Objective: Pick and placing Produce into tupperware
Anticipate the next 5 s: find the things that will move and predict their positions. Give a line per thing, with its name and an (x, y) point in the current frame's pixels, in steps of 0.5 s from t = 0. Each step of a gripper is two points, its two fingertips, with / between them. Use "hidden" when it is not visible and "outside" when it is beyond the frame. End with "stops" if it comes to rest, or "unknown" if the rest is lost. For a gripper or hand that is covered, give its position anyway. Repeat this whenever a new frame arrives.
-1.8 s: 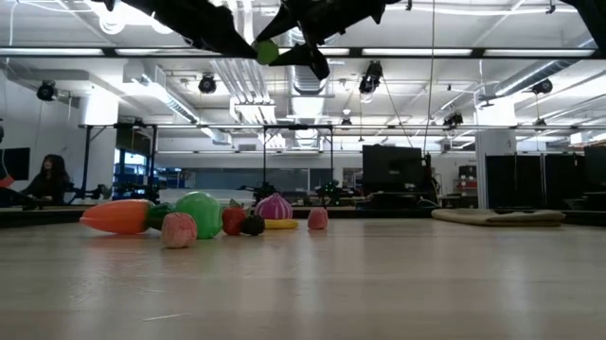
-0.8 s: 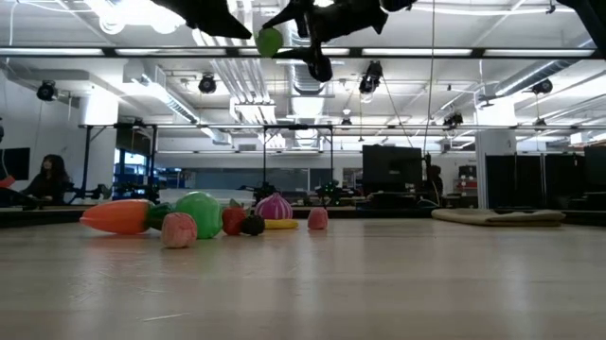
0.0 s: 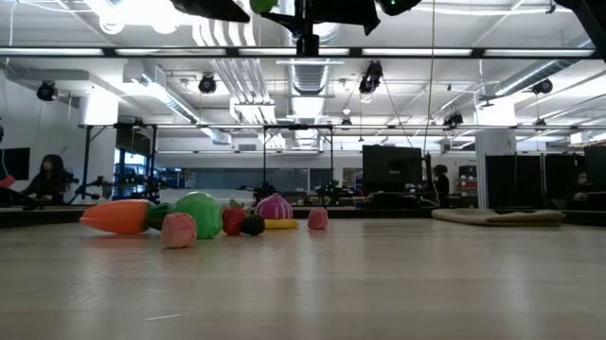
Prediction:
light green round toy vegetable: (263, 1) (265, 2) (265, 8) (265, 15) (266, 20) (269, 20) (272, 20) (271, 21) (271, 22) (269, 20) (301, 57)
pink toy fruit: (317, 218) (317, 218) (317, 218) (317, 218) (317, 218) (317, 218) (317, 218) (317, 218) (317, 218) (317, 218) (350, 219)
robot's left gripper: (239, 19)/(248, 21) (240, 24)/(247, 26) (241, 19)/(249, 21) (247, 22)/(257, 5) (245, 21)/(256, 10) (253, 25)/(265, 17) (260, 23)/(273, 17) (259, 24)/(271, 20) (258, 26)/(271, 22) stops
robot's right gripper: outside/(262, 12) outside/(264, 13) outside/(266, 19) (262, 5)/(264, 33) stops

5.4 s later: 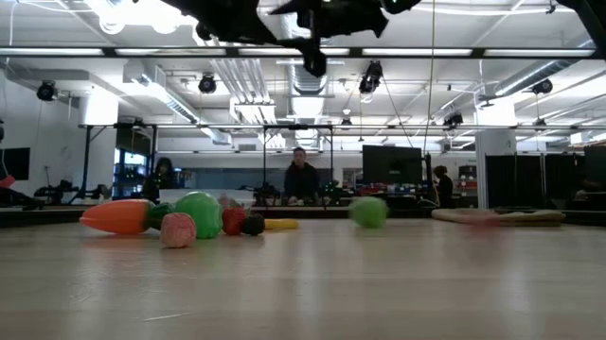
light green round toy vegetable: (368, 212) (460, 209) (434, 209) (409, 210) (386, 211) (376, 211) (367, 211) (363, 211) stops
purple striped toy onion: (224, 209) (187, 208) stops
pink toy fruit: (481, 225) (370, 278) hidden hidden hidden hidden hidden hidden hidden hidden hidden
robot's left gripper: (262, 45)/(272, 44) (255, 64)/(263, 63) (252, 64)/(260, 61) stops
robot's right gripper: (270, 16)/(272, 41) (431, 146)/(438, 150) (437, 192)/(447, 188) (422, 210)/(440, 208) (401, 214)/(418, 212) (367, 217)/(384, 213) (351, 216)/(367, 211) (357, 218)/(373, 214) (357, 219)/(374, 214) (355, 217)/(368, 215) (349, 210)/(364, 210)

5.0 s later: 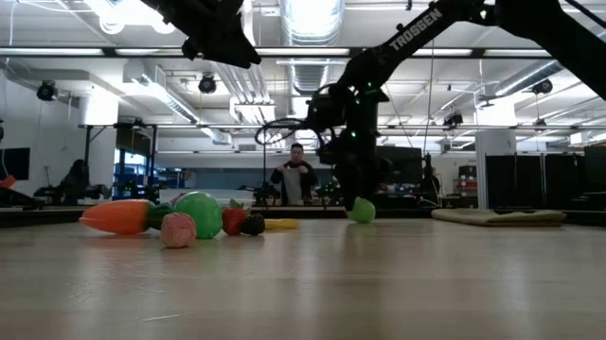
light green round toy vegetable: (361, 211) (358, 211) (359, 211) (367, 211) (368, 212) (368, 212) (368, 212) (368, 212) (368, 210) (364, 201) (307, 159)
robot's left gripper: (249, 65)/(257, 62) (210, 49)/(220, 44) (213, 53)/(222, 49) (210, 56)/(218, 52) (209, 57)/(218, 53) (206, 61)/(214, 58) (205, 59)/(212, 56) (205, 59)/(212, 56) (205, 60)/(212, 56) (205, 60)/(212, 56) (184, 44)/(192, 38)
robot's right gripper: (349, 210)/(364, 210) (303, 160)/(318, 166) (342, 199)/(361, 196) (355, 207)/(371, 204) (354, 211)/(378, 210) (358, 218)/(384, 214) (354, 220)/(378, 217) (356, 220)/(379, 217) (359, 220)/(375, 217) (354, 209)/(371, 208) (296, 160)/(314, 168)

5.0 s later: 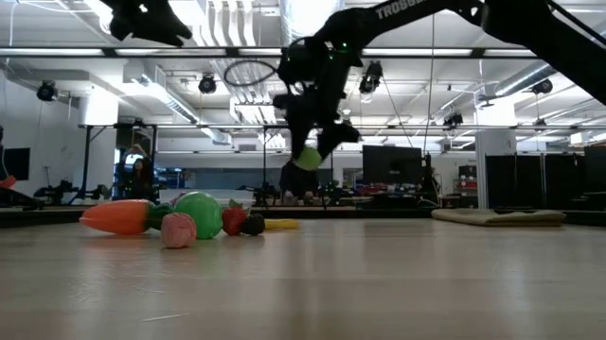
light green round toy vegetable: (307, 159) (265, 133) (254, 128) (244, 124) (238, 119) (232, 106) (230, 101) (229, 98) (229, 97) (224, 102) (212, 117)
robot's left gripper: (184, 44)/(192, 38) (157, 40)/(164, 30) (161, 82)/(167, 73) (180, 90)/(186, 87) (200, 98)/(208, 98) (218, 95)/(228, 97) (220, 92)/(232, 96) (226, 102)/(239, 107) (230, 100)/(239, 104) (225, 105)/(234, 110) (212, 123)/(219, 130)
robot's right gripper: (296, 160)/(314, 168) (251, 129)/(269, 145) (239, 128)/(257, 145) (226, 115)/(242, 135) (225, 111)/(240, 132) (219, 93)/(231, 117) (216, 85)/(228, 110) (215, 83)/(227, 109) (215, 83)/(227, 109) (218, 81)/(232, 112) (260, 83)/(278, 113)

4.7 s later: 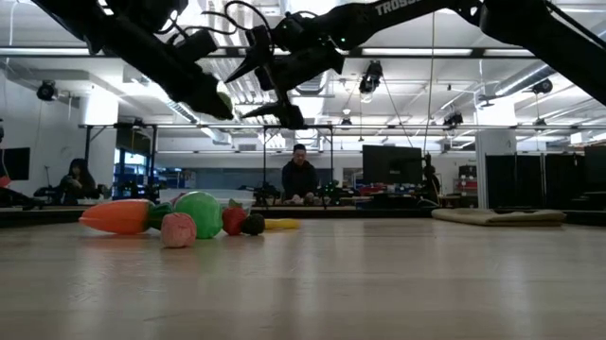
light green round toy vegetable: (221, 105) (208, 125) (201, 146) (196, 165) (192, 180) hidden hidden hidden hidden hidden hidden
robot's left gripper: (222, 110)/(230, 115) (206, 136)/(212, 138) (194, 176)/(200, 174) (190, 183)/(198, 184) (183, 183)/(192, 185) (179, 169)/(186, 172) (178, 154)/(183, 150) (169, 141)/(171, 136) (160, 162)/(143, 164) (160, 189)/(149, 191) (169, 186)/(162, 188)
robot's right gripper: (227, 82)/(242, 114) (278, 87)/(298, 114) (298, 98)/(320, 121) (308, 103)/(330, 123) (313, 114)/(335, 132) (311, 120)/(333, 138) (311, 120)/(330, 137) (311, 117)/(329, 136) (316, 120)/(334, 139) (326, 131)/(343, 148) (299, 64)/(309, 89)

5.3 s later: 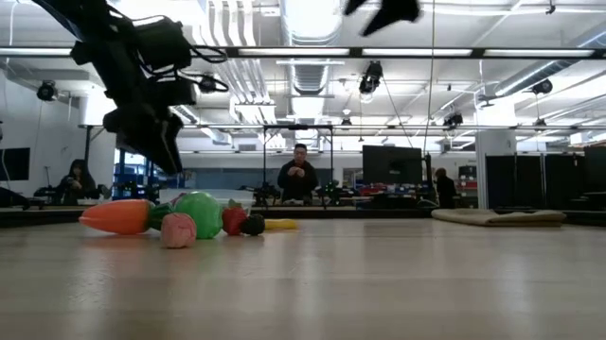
robot's left gripper: (179, 168)/(174, 169) (183, 165)/(177, 167) (183, 169)/(176, 170) (179, 184)/(172, 186) (185, 179)/(178, 181) (187, 177)/(181, 179) (185, 178)/(180, 181) (174, 188)/(166, 192) (170, 208)/(166, 212) (179, 216)/(175, 220) (181, 212)/(180, 213)
robot's right gripper: (345, 18)/(361, 38) outside outside/(422, 14) outside/(455, 32) (464, 86)/(459, 120) (472, 121)/(466, 151) (478, 142)/(470, 168) stops

